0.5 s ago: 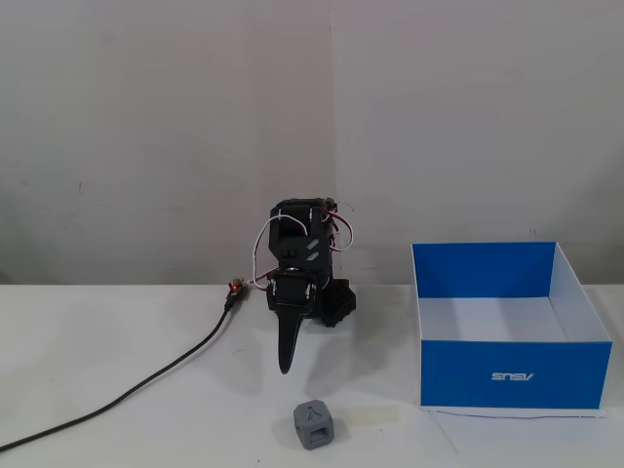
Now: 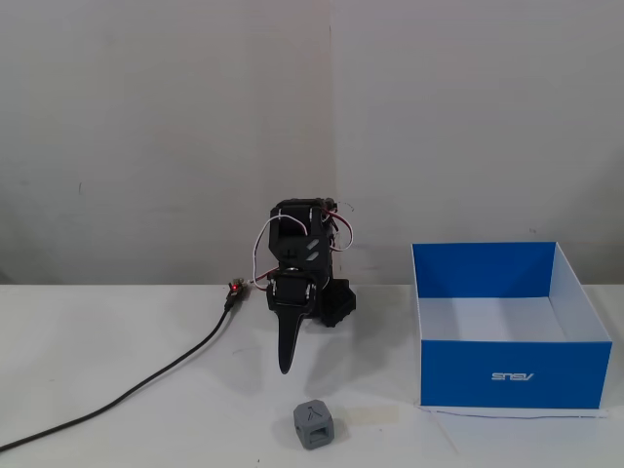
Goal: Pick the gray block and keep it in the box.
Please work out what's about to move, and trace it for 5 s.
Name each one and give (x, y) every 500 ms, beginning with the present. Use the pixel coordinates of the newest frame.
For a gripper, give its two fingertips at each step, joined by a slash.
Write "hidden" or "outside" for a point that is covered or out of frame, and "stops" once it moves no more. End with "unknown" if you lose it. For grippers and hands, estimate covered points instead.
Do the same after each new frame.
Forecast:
black robot gripper: (285, 369)/(285, 372) (285, 369)/(285, 372) (285, 369)/(285, 372) (285, 369)/(285, 372) (287, 365)/(288, 369) (290, 362)/(291, 366) (292, 364)/(295, 369) (292, 384)/(300, 395) (301, 394)/(319, 415) (310, 402)/(332, 431) (309, 411)/(330, 441)

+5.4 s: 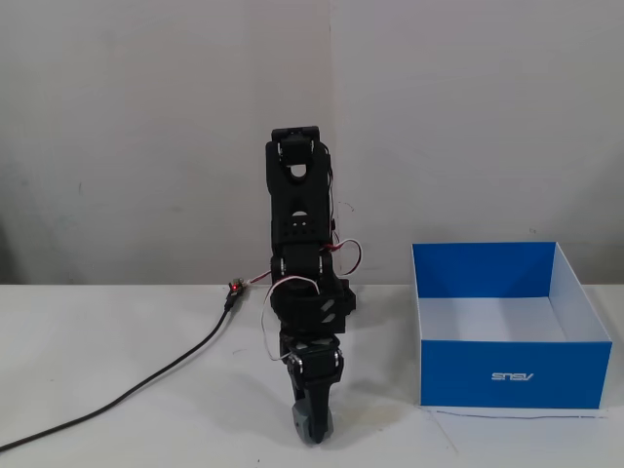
gray block: (312, 420) (318, 412) (371, 358) (451, 299) (503, 254) (533, 323) (552, 356) stops
black robot gripper: (305, 416)/(318, 442) (309, 409)/(324, 436) (355, 353)/(383, 374) (434, 300)/(470, 309) (488, 263)/(527, 257) (499, 267)/(539, 255) (464, 282)/(475, 279) (351, 327)/(355, 330) (292, 347)/(292, 351) (287, 357)/(288, 361) (284, 365)/(284, 369)

